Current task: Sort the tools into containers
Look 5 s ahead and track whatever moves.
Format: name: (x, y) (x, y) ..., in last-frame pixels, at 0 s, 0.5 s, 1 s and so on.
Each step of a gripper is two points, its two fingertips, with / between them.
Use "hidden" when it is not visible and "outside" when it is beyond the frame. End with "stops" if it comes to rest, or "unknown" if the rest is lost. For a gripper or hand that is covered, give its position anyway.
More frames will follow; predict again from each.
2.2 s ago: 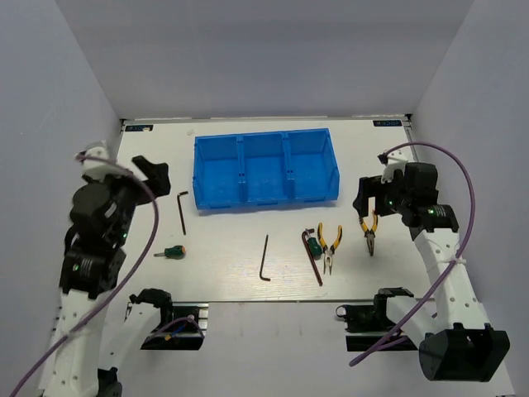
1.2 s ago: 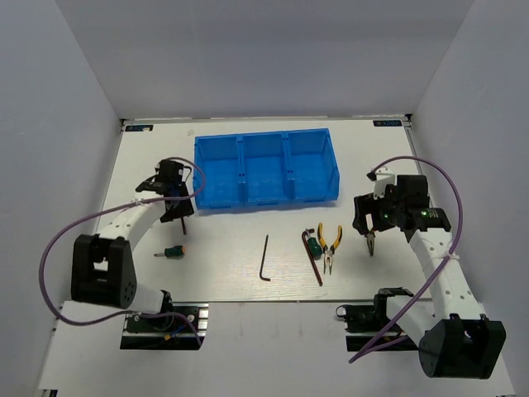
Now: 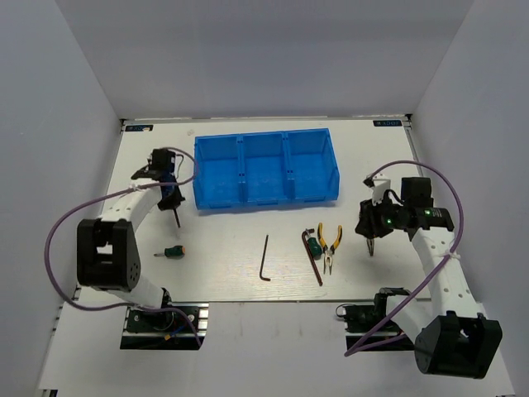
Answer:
medium dark hex key: (174, 206) (195, 186) (222, 182) stops
thin dark hex key: (264, 259) (264, 259) (264, 259) (264, 259) (263, 259) (262, 258) (262, 252) (250, 234) (227, 204) (220, 174) (223, 180)
robot's left gripper: (174, 206)/(174, 206) (205, 164)/(205, 164) (209, 170)/(220, 168) (168, 189)/(187, 181) (162, 225)/(180, 214) (160, 238)/(178, 226) (160, 244)/(178, 232) (162, 242)/(180, 230) (163, 240)/(181, 229) (169, 239)/(186, 230) (202, 223)/(202, 223)
robot's right gripper: (356, 229)/(363, 226) (325, 241)/(328, 238) (287, 236)/(295, 230) (259, 249)/(270, 243) (257, 256)/(267, 252) (262, 257)/(262, 257) (261, 250)/(261, 250) (259, 245)/(259, 245) (214, 194)/(214, 194) (212, 172)/(219, 168) (250, 174)/(250, 174)

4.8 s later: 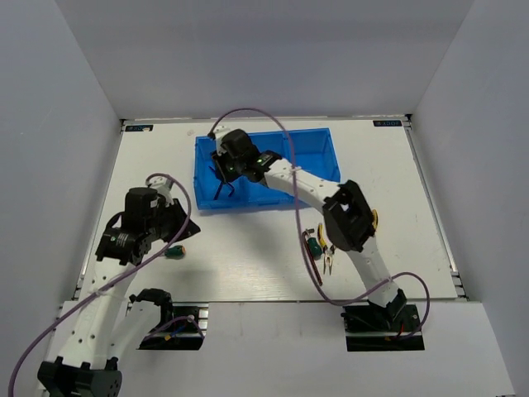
large reddish-brown hex key: (312, 257) (312, 257) (312, 257) (312, 257) (312, 257) (303, 256) (248, 212) (212, 161) (224, 164) (229, 174) (231, 177)
robot's left gripper: (198, 228)/(198, 228) (199, 236)/(212, 233) (198, 238)/(212, 235) (199, 240)/(213, 236) (199, 240)/(213, 237) (196, 241)/(210, 237) (183, 244)/(197, 237) (178, 252)/(190, 240) (172, 263)/(185, 246) stops
robot's right gripper: (218, 174)/(223, 171) (301, 237)/(308, 231) (309, 255)/(314, 252) (313, 266)/(319, 262) (309, 266)/(315, 262) (306, 261)/(306, 261) (252, 224)/(252, 224) (217, 169)/(217, 169) (216, 163)/(227, 159) (258, 177)/(259, 176) (292, 230)/(299, 223)

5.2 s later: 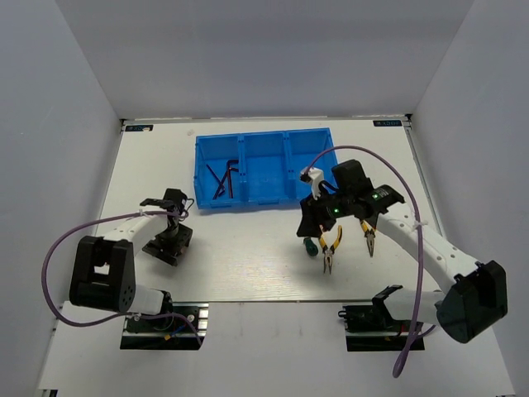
stubby green screwdriver with orange cap: (171, 252) (169, 251) (169, 243) (219, 158) (258, 157) (270, 173) (274, 184) stops
stubby green screwdriver: (309, 244) (309, 244) (309, 244) (309, 244) (309, 244) (309, 244) (308, 242) (295, 219) (266, 171) (261, 174) (255, 180)
robot's left gripper: (174, 264)/(185, 246) (171, 260)/(181, 242) (171, 252)/(177, 244) (225, 157)/(234, 155) (257, 167)/(266, 167) (256, 157)/(272, 158) (221, 185)/(239, 186) (213, 198)/(231, 198) (220, 212)/(237, 212) (252, 222)/(267, 224) (299, 236)/(305, 238)
robot's right gripper: (297, 233)/(304, 225) (308, 242)/(316, 233) (319, 242)/(320, 240) (326, 248)/(337, 241) (319, 240)/(333, 231) (307, 246)/(320, 236) (306, 254)/(314, 246) (291, 226)/(297, 219) (270, 183)/(276, 177) (274, 165)/(289, 151) (361, 204)/(364, 203)

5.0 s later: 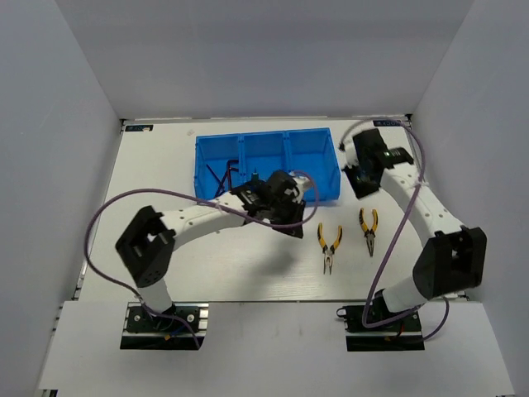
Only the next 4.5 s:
yellow-handled pliers with parted jaws: (329, 247) (328, 248) (320, 249) (312, 256) (323, 199) (312, 165) (312, 160) (309, 169) stops
yellow-handled needle-nose pliers: (369, 231) (369, 231) (369, 231) (369, 231) (369, 231) (366, 230) (360, 209) (349, 171) (311, 161) (307, 172)
robot's left gripper: (298, 234)/(303, 236) (316, 233)/(330, 237) (316, 234)/(318, 235) (308, 240)/(309, 240) (314, 180)/(315, 180) (304, 146)/(305, 146) (304, 144)/(308, 144) (290, 131)/(312, 131) (201, 190)/(229, 185) (207, 217)/(235, 215)
robot's right gripper: (358, 197)/(359, 197) (371, 238)/(383, 237) (372, 233)/(388, 234) (368, 230)/(382, 233) (372, 218)/(384, 220) (376, 218)/(376, 218) (372, 200)/(373, 200) (354, 153)/(356, 153) (311, 144)/(313, 144) (313, 149)/(333, 144)

